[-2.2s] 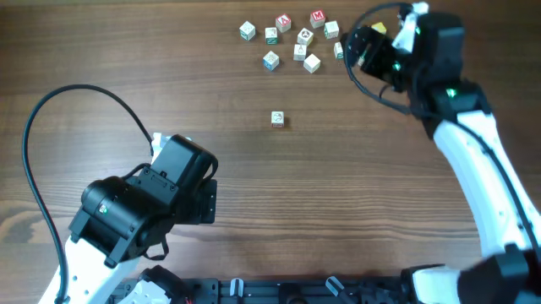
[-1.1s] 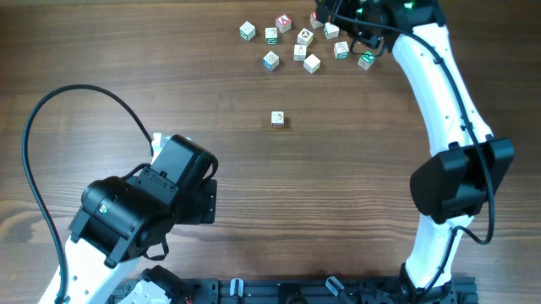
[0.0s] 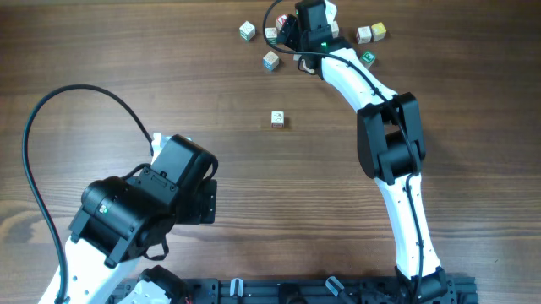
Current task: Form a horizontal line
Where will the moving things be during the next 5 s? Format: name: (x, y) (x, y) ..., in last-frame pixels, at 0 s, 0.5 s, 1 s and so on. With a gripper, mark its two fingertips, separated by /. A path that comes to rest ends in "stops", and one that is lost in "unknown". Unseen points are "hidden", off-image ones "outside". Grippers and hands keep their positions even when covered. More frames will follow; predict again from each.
white block with soccer ball picture: hidden hidden hidden hidden (306, 35) hidden hidden hidden hidden hidden (336, 81)
robot's right gripper: (287, 27)/(313, 41) (295, 25)/(315, 35) (300, 31)/(312, 38) (303, 16)/(315, 21) outside (291, 31)/(319, 40) (292, 30)/(317, 39) (301, 32)/(313, 36) (303, 29)/(312, 33) outside (335, 57)/(348, 58)

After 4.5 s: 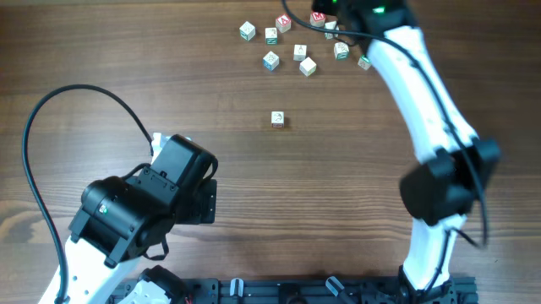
white block with soccer ball picture: hidden (336, 81) hidden hidden hidden hidden hidden (294, 122) stops
robot's right gripper: outside (335, 61)/(347, 62) (318, 102)/(329, 103) (290, 112)/(301, 112) (294, 109)/(305, 110) (291, 106)/(302, 107) (292, 107)/(303, 109) (292, 113)/(305, 115) (290, 109)/(305, 112) (310, 102)/(317, 104) (317, 123)/(318, 123)

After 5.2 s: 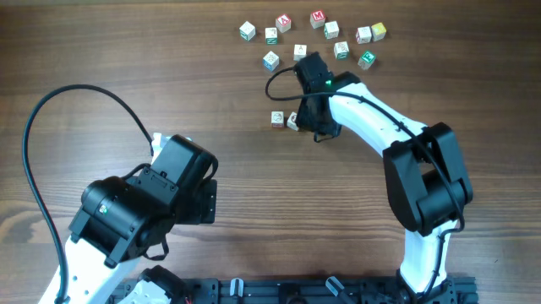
robot's right gripper: (315, 126)/(316, 126) (312, 123)/(312, 123) (305, 116)/(305, 116) (304, 117)/(304, 117) (304, 119)/(305, 119) (302, 113)/(302, 113) (305, 120)/(305, 121) (299, 123)/(299, 123) (302, 122)/(302, 122) (301, 114)/(301, 115) (300, 111)/(300, 111)

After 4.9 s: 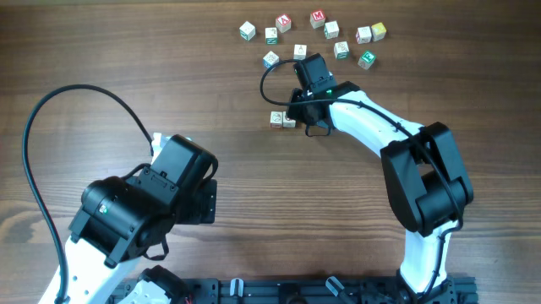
white block with green side: (331, 30) hidden hidden hidden (331, 30) (331, 30) hidden hidden hidden hidden (346, 70)
robot's right gripper: (299, 111)/(300, 112) (301, 111)/(302, 111) (316, 51)/(329, 56) (317, 18)/(339, 23) (317, 9)/(338, 11) (322, 16)/(343, 19) (320, 24)/(340, 26) (321, 27)/(338, 28) (326, 21)/(335, 22) (335, 4)/(346, 5) (351, 38)/(363, 39)

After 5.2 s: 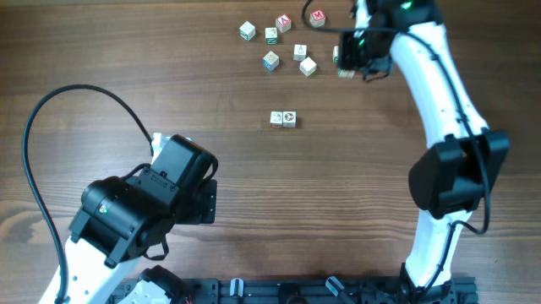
white block with green side: (346, 70) (322, 99) (312, 111) (311, 111) (311, 110) (310, 110) (310, 110) (310, 113) (310, 115) stops
robot's right gripper: (338, 68)/(349, 69) (304, 109)/(314, 109) (309, 107)/(319, 108) (307, 106)/(320, 107) (305, 93)/(312, 94) (307, 90)/(308, 90) (312, 92)/(312, 92) (315, 101)/(316, 101) (315, 101)/(315, 102) (313, 107)/(313, 107) (330, 105)/(330, 105)

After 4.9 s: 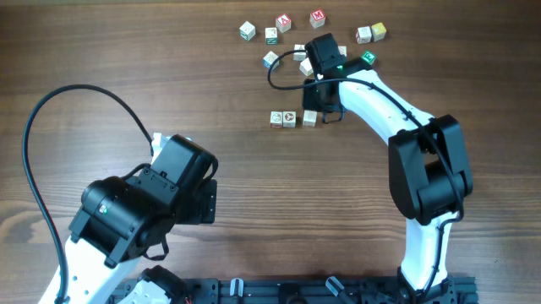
robot's right gripper: (321, 103)/(322, 103) (327, 117)/(327, 117) (319, 114)/(319, 114) (319, 113)/(319, 113) (317, 113)/(317, 113) (316, 113)/(317, 113) (317, 116)/(317, 116) (313, 116)/(314, 116) stops

